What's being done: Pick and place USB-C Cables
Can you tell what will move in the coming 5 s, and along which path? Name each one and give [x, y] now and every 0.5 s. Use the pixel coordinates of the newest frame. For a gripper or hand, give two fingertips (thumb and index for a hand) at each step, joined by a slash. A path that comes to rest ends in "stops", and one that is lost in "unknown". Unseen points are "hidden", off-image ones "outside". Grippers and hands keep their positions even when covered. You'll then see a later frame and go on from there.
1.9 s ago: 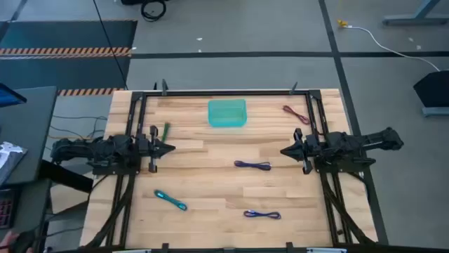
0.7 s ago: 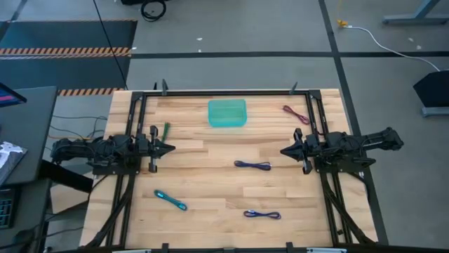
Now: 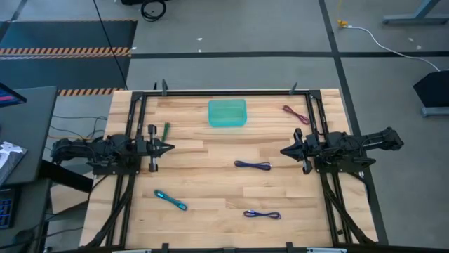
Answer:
green coiled cable: [163, 138] [163, 138] [163, 138] [163, 138] [163, 138] [164, 139] [164, 139] [164, 139] [176, 130] [198, 107] [220, 104]
robot's left gripper: [175, 146]/[175, 147] [174, 145]/[174, 146] [173, 139]/[173, 141] [157, 128]/[166, 133] [156, 134]/[165, 139] [158, 136]/[167, 141] [161, 136]/[170, 140] [165, 139]/[167, 140] [176, 131]/[177, 131] [201, 104]/[201, 104] [221, 103]/[221, 104]

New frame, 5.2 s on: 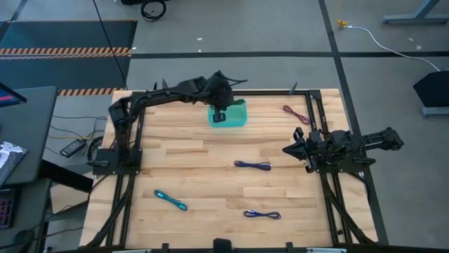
green coiled cable: [228, 105] [227, 109] [227, 113] [227, 118] stops
robot's left gripper: [229, 104]/[229, 105] [227, 110]/[227, 111] [228, 113]/[228, 114] [230, 113]/[230, 116] [226, 109]/[227, 114] [200, 151]/[200, 157] [192, 187]/[191, 194] [181, 197]/[180, 204] [171, 198]/[170, 204] [180, 193]/[180, 194] [207, 148]/[207, 148]

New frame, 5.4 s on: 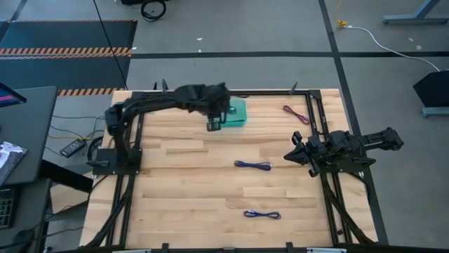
teal coiled cable: [219, 110] [226, 108] [227, 109] [227, 114] stops
navy coiled cable: [253, 165] [253, 165] [253, 165] [253, 165] [253, 165] [252, 164] [250, 163] [249, 163] [242, 139] [234, 112] [228, 105]
robot's left gripper: [220, 111]/[220, 112] [226, 107]/[226, 108] [227, 107]/[227, 108] [228, 105]/[228, 111] [242, 137]/[241, 144] [247, 156]/[246, 163] [246, 160]/[244, 167] [242, 161]/[241, 164] [238, 142]/[238, 142] [226, 113]/[226, 114] [221, 111]/[221, 111]

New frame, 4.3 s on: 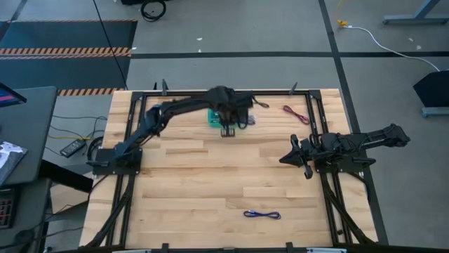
navy coiled cable: [238, 119] [229, 103] [226, 109] stops
hand on the left: outside [212, 252]/[208, 247] [205, 250]/[203, 240] [206, 249]/[203, 238] outside outside outside outside outside outside outside
robot's left gripper: [229, 122]/[229, 122] [222, 106]/[222, 107] [220, 110]/[220, 112] [218, 108]/[219, 114] [230, 108]/[231, 115] [239, 127]/[239, 134] [230, 140]/[230, 147] [225, 162]/[224, 170] [220, 177]/[219, 185] stops
robot's right gripper: [280, 162]/[280, 161] [280, 162]/[280, 161] [280, 162]/[280, 162] [280, 162]/[280, 161] [278, 152]/[277, 151] [274, 136]/[274, 135] [274, 117]/[275, 117] [289, 117]/[292, 113] stops

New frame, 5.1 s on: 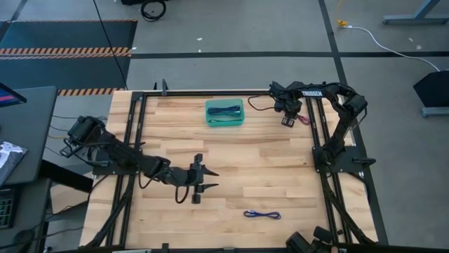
maroon coiled cable: [296, 115] [295, 114] [271, 104] [238, 111] [229, 114] [225, 116] stops
blue coiled cable: [262, 214] [262, 214] [262, 214] [262, 214] [262, 214] [262, 214] [262, 214] [262, 214] [262, 214] [262, 214] [260, 198]
robot's left gripper: [219, 176]/[219, 184] [219, 175]/[219, 183] [219, 174]/[219, 182] [215, 172]/[215, 181] [209, 172]/[210, 180] stops
robot's right gripper: [293, 116]/[294, 112] [294, 114]/[294, 114] [272, 101]/[272, 101] [232, 111]/[232, 111] [227, 114]/[227, 114] [224, 116]/[224, 113] [241, 125]/[241, 120] [252, 177]/[251, 172] [264, 210]/[264, 205] [266, 219]/[266, 213] [264, 212]/[264, 210]

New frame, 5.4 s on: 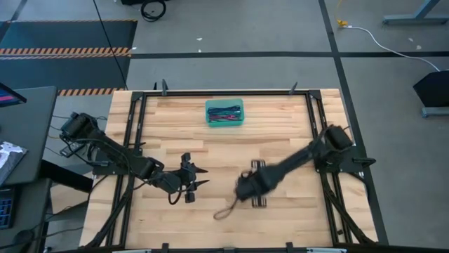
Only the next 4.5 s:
blue coiled cable: [257, 182] [244, 153] [230, 124] [224, 113] stops
hand on the right: outside outside [242, 252]/[245, 245] [245, 248]/[247, 239] [249, 242]/[250, 227] [255, 236]/[257, 220] [256, 235]/[258, 220] [247, 251]/[251, 241] outside outside
robot's right gripper: [255, 184]/[255, 183] [238, 133]/[238, 132] [222, 113]/[222, 112] [226, 112]/[225, 109] [227, 107]/[227, 100] [231, 99]/[232, 92] [235, 101]/[235, 95] [230, 110]/[230, 104] [227, 124]/[227, 118] [232, 131]/[232, 125]

